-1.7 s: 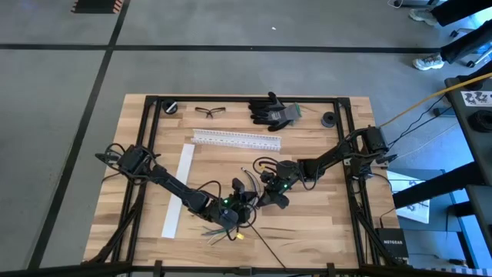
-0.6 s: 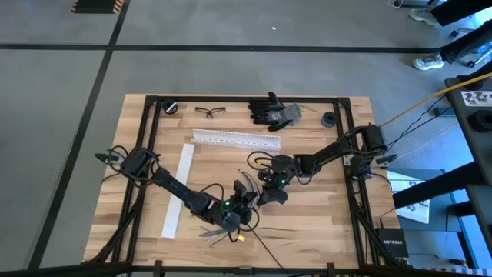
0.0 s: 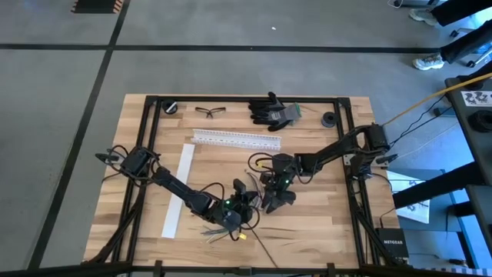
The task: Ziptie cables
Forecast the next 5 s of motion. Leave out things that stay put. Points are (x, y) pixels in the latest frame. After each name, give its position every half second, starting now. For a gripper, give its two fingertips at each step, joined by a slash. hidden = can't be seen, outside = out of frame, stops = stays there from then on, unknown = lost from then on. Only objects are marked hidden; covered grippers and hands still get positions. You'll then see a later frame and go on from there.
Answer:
robot's right gripper: (268, 213)/(263, 208) (268, 199)/(264, 190) (266, 201)/(261, 192) (264, 201)/(262, 198) (257, 193)/(257, 193) (260, 181)/(260, 181) (268, 193)/(268, 184) (267, 201)/(265, 191) (263, 201)/(261, 192) (256, 206)/(254, 198) (255, 201)/(255, 201)

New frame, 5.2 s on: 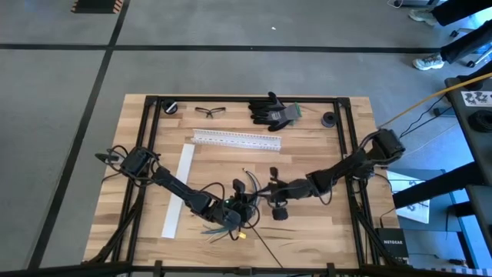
black zip tie: (257, 194) (263, 183) (260, 182) (257, 182) (256, 183) (257, 184) (257, 185) (256, 182) (256, 179) (258, 182) (258, 186)
robot's right gripper: (254, 194)/(254, 194) (270, 163)/(270, 163) (283, 167)/(283, 164) (272, 198)/(271, 188) (257, 203)/(256, 196) (255, 198)/(255, 198) (260, 179)/(260, 179) (265, 194)/(264, 188) (255, 205)/(252, 198) (254, 203)/(254, 202) (258, 188)/(258, 188)

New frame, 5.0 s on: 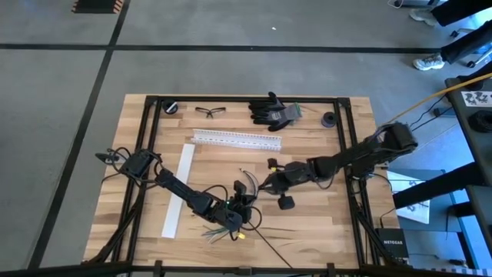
black zip tie: (258, 186) (264, 182) (268, 181) (274, 190) (279, 190) (281, 189) (285, 191) (289, 193) (282, 195) (271, 198) (269, 197)
robot's left gripper: (254, 199)/(254, 199) (253, 200)/(253, 200) (253, 200)/(253, 200) (253, 194)/(254, 200) (263, 196)/(264, 204) (265, 192)/(266, 199) (266, 194)/(266, 194) (267, 198)/(267, 198) (266, 198)/(266, 198) (263, 201)/(263, 201) (263, 202)/(263, 202)
robot's right gripper: (258, 188)/(258, 188) (269, 172)/(269, 172) (282, 161)/(283, 157) (291, 187)/(290, 176) (293, 181)/(293, 170) (295, 180)/(294, 170) (302, 179)/(301, 167) (297, 184)/(296, 173) (291, 191)/(290, 180) (288, 200)/(286, 189) (277, 204)/(275, 192)

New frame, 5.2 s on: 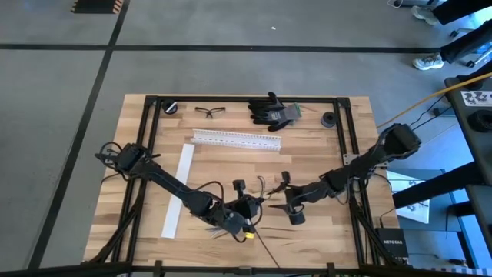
black zip tie: (263, 244) (264, 245) (261, 245) (259, 245) (259, 245) (259, 245) (260, 244) (255, 246) stops
black zip tie: (270, 195) (268, 195) (258, 189) (255, 190) (255, 190) (256, 190) (256, 189) (255, 191) (254, 192) (256, 193) (258, 194)
robot's left gripper: (264, 199)/(264, 199) (263, 198)/(263, 198) (260, 190)/(260, 190) (246, 198)/(248, 204) (254, 206)/(256, 212) (263, 200)/(264, 206) (262, 195)/(262, 195) (255, 184)/(255, 184) (248, 188)/(250, 196) (236, 197)/(240, 206) (240, 203)/(243, 211)
robot's right gripper: (270, 206)/(268, 196) (261, 202)/(261, 202) (260, 207)/(260, 207) (260, 207)/(260, 207) (260, 207)/(260, 207) (260, 207)/(260, 207) (260, 206)/(260, 206) (260, 208)/(260, 208) (259, 207)/(259, 207) (272, 205)/(269, 194) (262, 195)/(262, 185)

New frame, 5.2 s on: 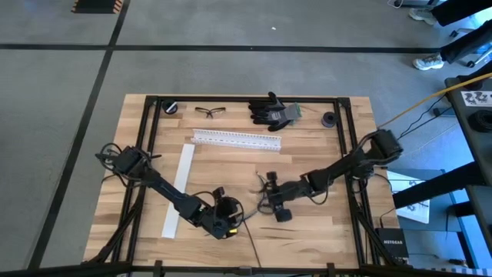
bundle of grey cables: (245, 213) (248, 220) (245, 221) (240, 215) (236, 194) (232, 173) (229, 161) (230, 159) (230, 157) stops
black zip tie: (252, 245) (249, 252) (249, 252) (245, 245) (236, 227) (227, 209) (220, 198) (218, 195) (218, 190) (216, 190) (214, 187)
black zip tie: (259, 195) (256, 201) (251, 198) (249, 190) (245, 169) (242, 149) (240, 136) (240, 134) (241, 131) (241, 129) (241, 127)
robot's left gripper: (240, 203)/(243, 212) (240, 202)/(243, 210) (242, 204)/(245, 213) (228, 199)/(231, 208) (223, 185)/(226, 195) (222, 165)/(224, 175) (219, 162)/(220, 170) (222, 155)/(223, 163) (220, 151)/(220, 151) (218, 153)/(218, 161) (221, 148)/(222, 157)
robot's right gripper: (260, 206)/(257, 196) (267, 222)/(262, 213) (264, 219)/(260, 210) (261, 219)/(260, 217) (257, 207)/(257, 207) (247, 169)/(247, 168) (245, 163)/(245, 163) (244, 162)/(244, 162) (247, 158)/(247, 158) stops

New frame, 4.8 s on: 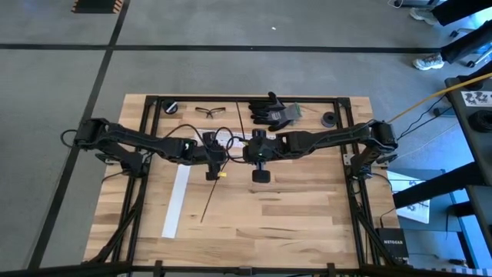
bundle of grey cables: (231, 155) (231, 155) (234, 143) (234, 138) stops
black zip tie: (214, 189) (214, 185) (221, 175) (220, 169) (223, 168) (222, 165) (222, 165) (220, 160) (219, 156) (217, 152) (217, 150)
black zip tie: (241, 127) (241, 127) (248, 113) stops
robot's left gripper: (224, 150)/(225, 161) (219, 148)/(219, 148) (212, 140)/(212, 140) (213, 136)/(213, 136) (214, 135)/(214, 135) (214, 133)/(213, 138) (214, 131)/(213, 142) (205, 131)/(205, 140) (205, 137)/(204, 146) (204, 127)/(204, 136) (219, 129)/(220, 138)
robot's right gripper: (246, 158)/(246, 158) (247, 158)/(247, 158) (248, 145)/(248, 145) (248, 142)/(248, 142) (249, 141)/(249, 141) (251, 143)/(251, 142) (249, 144)/(251, 139) (248, 144)/(251, 136) (248, 144)/(250, 136) (248, 144)/(250, 136) (252, 140)/(254, 132)

